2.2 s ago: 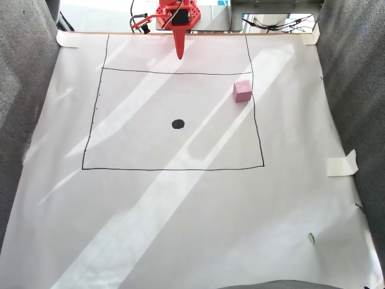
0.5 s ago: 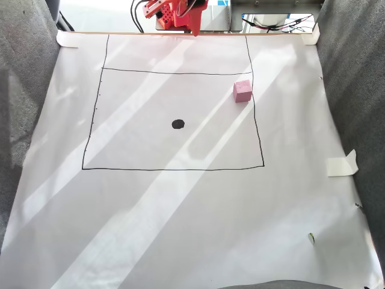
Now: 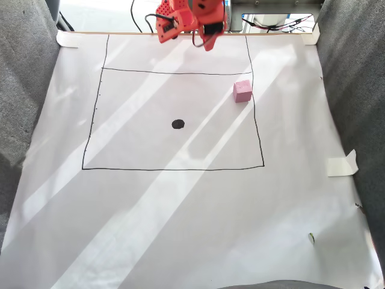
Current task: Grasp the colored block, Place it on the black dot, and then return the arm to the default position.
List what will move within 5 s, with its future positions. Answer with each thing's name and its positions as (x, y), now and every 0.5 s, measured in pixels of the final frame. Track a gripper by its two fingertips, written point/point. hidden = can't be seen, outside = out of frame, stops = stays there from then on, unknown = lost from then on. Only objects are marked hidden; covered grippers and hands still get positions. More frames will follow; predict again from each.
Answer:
pink block: (242, 91) (242, 91) (242, 91) (242, 91) (242, 91) (242, 91) (242, 91) (242, 91) (240, 90) (227, 93) (203, 101)
gripper: (206, 49)/(206, 49) (219, 67)/(219, 67) (235, 73)/(235, 73) (239, 71)/(242, 78) (236, 70)/(243, 87) (233, 73)/(241, 95) (233, 78)/(240, 97) (233, 81)/(239, 98) (233, 82)/(236, 89) (224, 88)/(224, 95) (203, 93)/(200, 99)

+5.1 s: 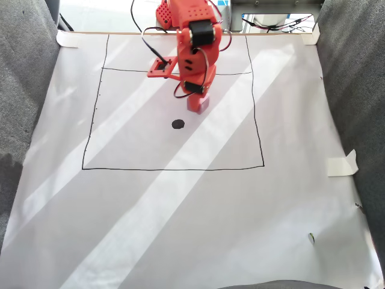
pink block: (198, 103) (187, 108) (180, 111) (176, 113) (172, 114) (174, 115) (176, 116) (176, 117) stops
gripper: (198, 97)/(195, 104) (183, 107)/(179, 113) (183, 107)/(179, 113) (177, 108)/(173, 114) (174, 111)/(169, 116) (175, 112)/(171, 118) (179, 112)/(175, 118) (178, 112)/(174, 118) (178, 111)/(172, 120) (178, 110)/(168, 125) (183, 102)/(172, 122)

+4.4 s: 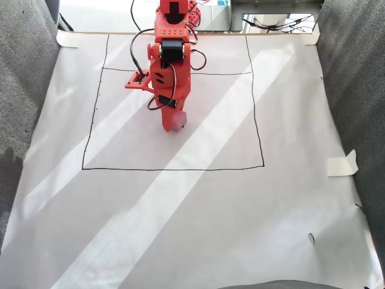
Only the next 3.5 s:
gripper: (178, 111)/(169, 124) (181, 105)/(169, 123) (187, 85)/(177, 108) (190, 51)/(184, 63) (180, 40)/(180, 40) (175, 38)/(175, 38) (175, 49)/(175, 49) (171, 64)/(171, 64)

